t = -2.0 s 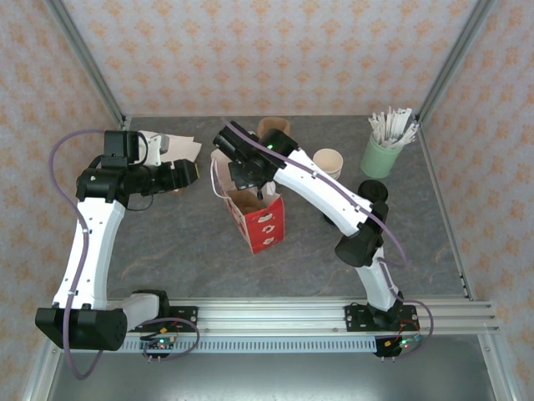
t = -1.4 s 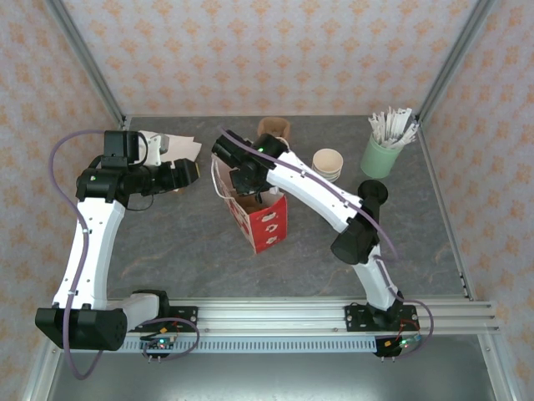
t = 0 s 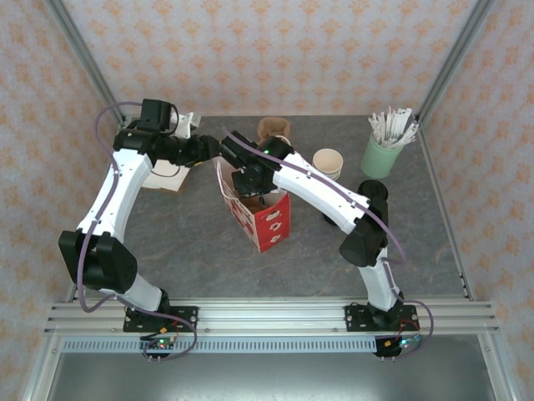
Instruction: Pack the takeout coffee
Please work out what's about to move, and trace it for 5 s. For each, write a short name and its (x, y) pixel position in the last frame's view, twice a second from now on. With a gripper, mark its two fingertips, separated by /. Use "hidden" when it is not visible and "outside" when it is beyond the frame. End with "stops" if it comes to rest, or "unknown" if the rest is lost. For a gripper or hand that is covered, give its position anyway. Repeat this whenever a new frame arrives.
robot's right gripper: (246, 190)/(256, 188) (247, 188)/(253, 187) (247, 186)/(248, 186) (247, 190)/(247, 190) (250, 200)/(250, 200) (253, 206)/(253, 206) (255, 211)/(255, 211) (253, 213)/(254, 213) (252, 214)/(253, 214) (250, 204)/(253, 203) (246, 188)/(251, 188)

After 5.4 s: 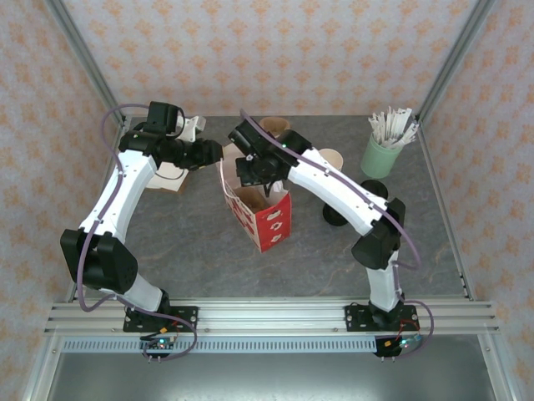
robot's left gripper: (215, 161)/(224, 157) (213, 156)/(226, 151) (192, 130)/(215, 123) (165, 166)/(191, 158) (192, 192)/(210, 178) (220, 189)/(233, 180) (215, 166)/(215, 166) (212, 155)/(212, 155) (201, 159)/(223, 153) (190, 166)/(217, 158) (185, 185)/(212, 178)
robot's right gripper: (247, 177)/(251, 176) (257, 160)/(263, 160) (299, 132)/(314, 133) (361, 145)/(387, 153) (363, 175)/(395, 188) (362, 174)/(392, 186) (361, 186)/(385, 196) (350, 201)/(372, 211) (357, 198)/(389, 210) (361, 198)/(392, 207) (360, 191)/(391, 198)

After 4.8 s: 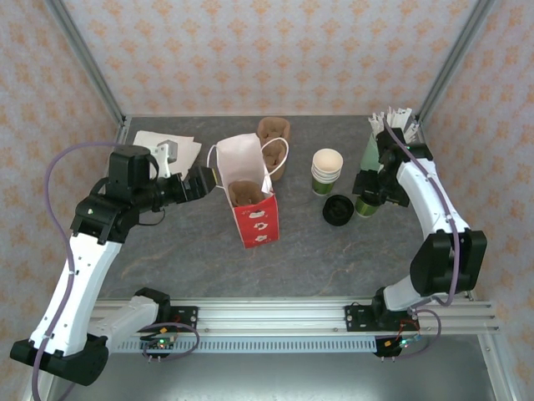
green coffee cup with black lid: (370, 198) (370, 198) (370, 198) (370, 198) (369, 198) (371, 200) (375, 200) (360, 189) (313, 174) (264, 168) (257, 175)
robot's left gripper: (187, 183)/(214, 176) (184, 185)/(211, 178) (183, 186)/(211, 179) (183, 186)/(211, 179) (184, 187)/(212, 179) (184, 187)/(212, 179) (186, 187)/(213, 179) (190, 186)/(217, 178) (199, 182)/(222, 174) (208, 179)/(220, 173) (227, 181)/(229, 180)
robot's right gripper: (362, 194)/(393, 202) (360, 190)/(390, 197) (358, 190)/(388, 196) (356, 190)/(386, 197) (357, 190)/(384, 196) (359, 193)/(386, 198) (365, 194)/(392, 200) (353, 180)/(381, 187) (313, 165)/(341, 168) (246, 158)/(274, 159) (243, 166)/(272, 166)

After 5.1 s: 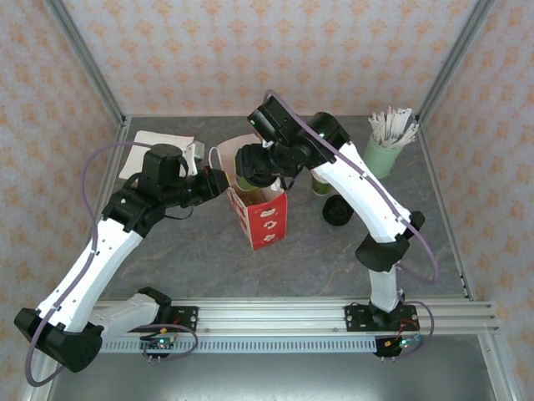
red and white paper bag: (253, 193) (254, 195) (256, 196) (254, 198) (256, 198) (260, 199) (263, 200) stops
brown pulp cup carrier: (253, 200) (253, 202) hidden (255, 205) (257, 205) (261, 205) stops
green coffee cup with black lid: (256, 176) (254, 190) (257, 190) (248, 183) (249, 183) (257, 186) (263, 189) (267, 188) (270, 188) (266, 182) (261, 174)
robot's left gripper: (228, 181)/(230, 180) (226, 182)/(228, 181) (225, 184)/(227, 183) (227, 187)/(228, 187) (226, 190)/(226, 190) (225, 189)/(225, 189) (225, 189)/(226, 189) (230, 189)/(230, 188) (232, 190)/(232, 189) (234, 190)/(235, 189) (238, 189)/(239, 189)
robot's right gripper: (244, 169)/(273, 168) (243, 183)/(271, 180) (243, 189)/(271, 185) (236, 177)/(264, 175) (232, 177)/(259, 174) (242, 184)/(270, 180) (251, 185)/(278, 179) (255, 190)/(281, 183) (257, 190)/(284, 183) (257, 174)/(284, 170) (249, 166)/(276, 163)

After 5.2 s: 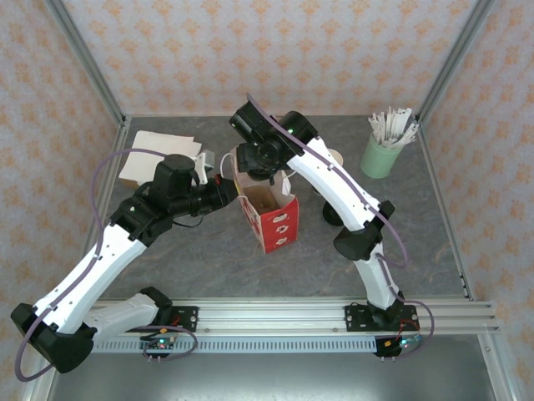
green coffee cup with black lid: (259, 170) (250, 178) (260, 188) (269, 198) (273, 203) (275, 207) (276, 210) (277, 213) stops
robot's right gripper: (248, 163)/(275, 160) (237, 172)/(265, 169) (243, 186)/(270, 183) (258, 193)/(284, 189) (264, 210)/(290, 205) (263, 217)/(288, 212) (265, 222)/(289, 218) stops

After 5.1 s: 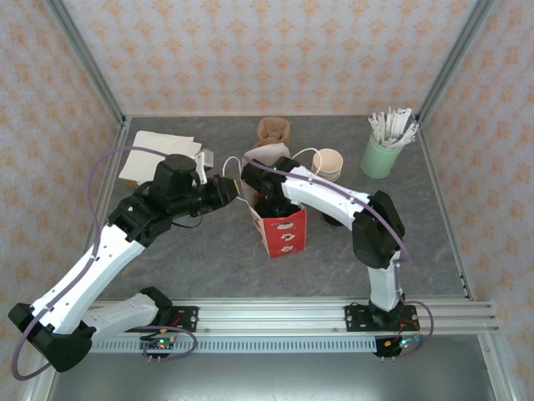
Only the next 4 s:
robot's left gripper: (236, 189)/(238, 188) (237, 189)/(239, 188) (237, 189)/(239, 188) (237, 189)/(239, 188) (237, 189)/(239, 188) (237, 188)/(242, 186) (228, 180)/(251, 171) (187, 167)/(217, 159) (172, 171)/(204, 163)
robot's right gripper: (267, 226)/(291, 221) (267, 226)/(291, 220) (264, 224)/(294, 217) (263, 218)/(293, 211) (259, 192)/(291, 187) (259, 169)/(292, 166) (311, 134)/(344, 140) (381, 141)/(414, 150) (369, 128)/(398, 131)

